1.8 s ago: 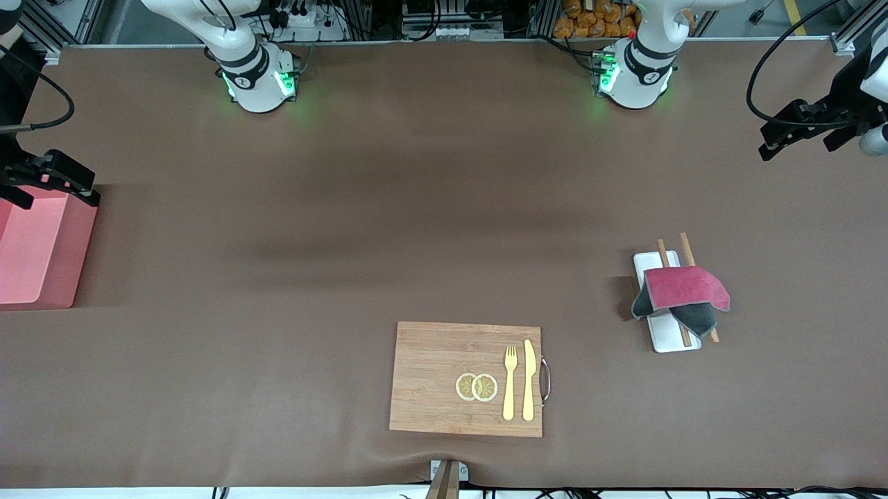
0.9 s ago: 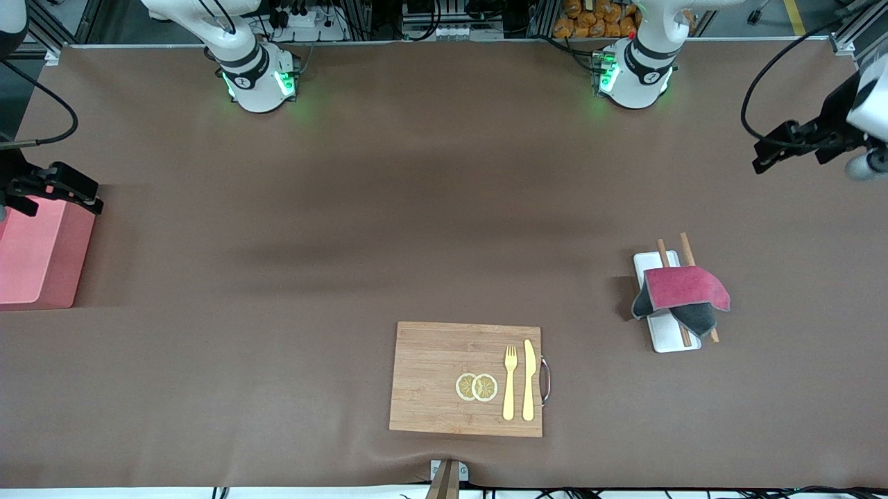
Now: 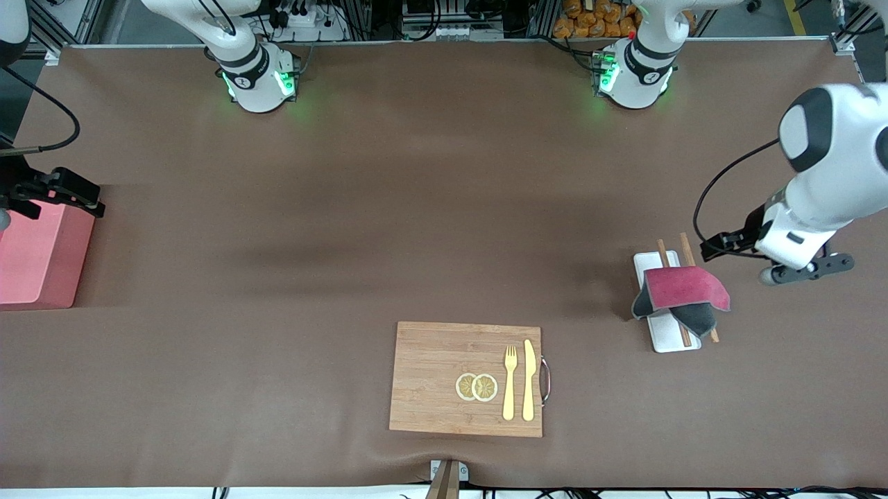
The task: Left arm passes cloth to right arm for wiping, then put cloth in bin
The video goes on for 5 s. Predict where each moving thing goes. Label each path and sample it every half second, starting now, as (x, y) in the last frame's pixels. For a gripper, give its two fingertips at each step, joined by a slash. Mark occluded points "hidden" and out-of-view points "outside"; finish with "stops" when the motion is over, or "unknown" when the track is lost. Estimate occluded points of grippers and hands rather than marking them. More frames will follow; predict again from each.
pink and grey cloth: (681, 297) (681, 297) (681, 297) (681, 297) (680, 297) (679, 297) (640, 294) (602, 292) (547, 282) (484, 269) (422, 255)
robot's left gripper: (706, 258)/(750, 249) (695, 283)/(731, 275) (694, 285)/(722, 279) (692, 288)/(718, 281) (695, 287)/(709, 284) (700, 287)/(703, 287) (689, 292)/(692, 292) (628, 282)/(630, 281) (545, 269)/(547, 268) (456, 255)/(458, 253) (408, 234)/(410, 233)
robot's right gripper: (42, 214)/(101, 212) (43, 216)/(101, 214) (44, 216)/(102, 215) (49, 219)/(107, 217) (53, 218)/(110, 216) (58, 217)/(114, 218) (85, 208)/(136, 215) (138, 189)/(176, 208) (251, 178)/(275, 215) (350, 198)/(367, 240) (390, 228)/(402, 270)

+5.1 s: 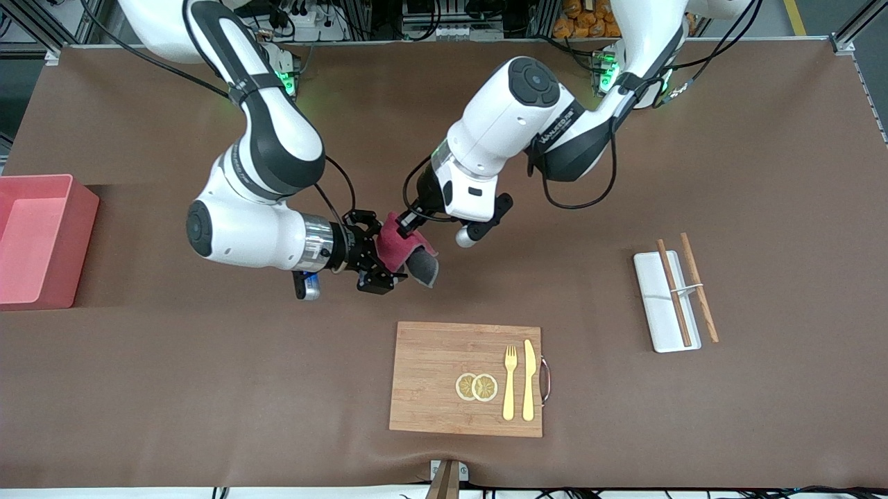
pink and grey cloth: (407, 252) (407, 249) (385, 256) (325, 291) (274, 314) (177, 320) (92, 310) (150, 321) (266, 306) (334, 295) (261, 295)
robot's left gripper: (401, 233)/(403, 231) (393, 236)/(395, 234) (403, 261)/(418, 244) (474, 291)/(501, 260) (585, 288)/(623, 265) (673, 274)/(719, 257) (715, 254)/(766, 240) (752, 211)/(810, 201) (766, 194)/(826, 186) stops
robot's right gripper: (394, 233)/(404, 275) (412, 243)/(417, 257) (403, 255)/(404, 259) (320, 297)/(323, 299) (278, 314)/(282, 315) (178, 322)/(182, 321) (89, 317)/(94, 315) (151, 323)/(156, 322) (260, 312)/(264, 313) (354, 289)/(358, 290) (281, 301)/(285, 302)

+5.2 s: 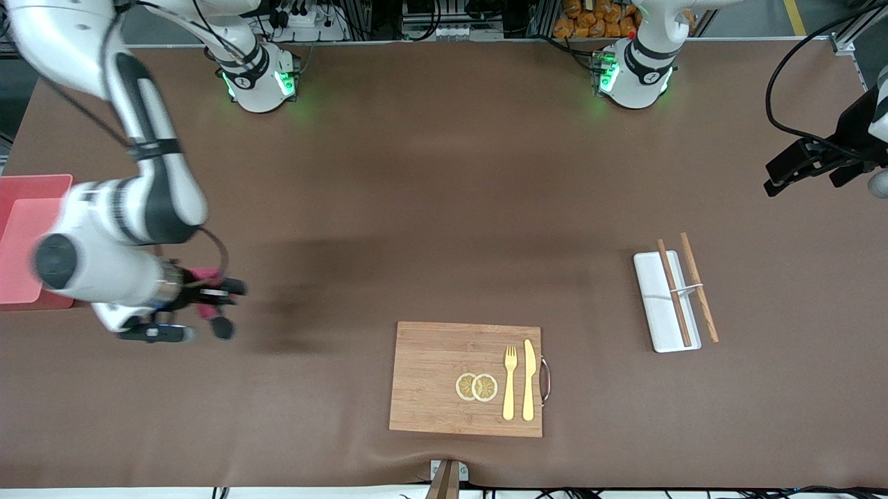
pink and grey cloth: (212, 297) (81, 280) (18, 260) (5, 257) (25, 259) (26, 258) (26, 258) hidden hidden (26, 258) (26, 258)
robot's right gripper: (221, 299)/(225, 299) (91, 281)/(95, 280) (16, 257)/(21, 255) outside outside/(12, 248) outside/(13, 250) (37, 276)/(83, 262) (104, 273)/(150, 267) (121, 233)/(174, 231) (58, 195)/(113, 198) (34, 183)/(92, 184)

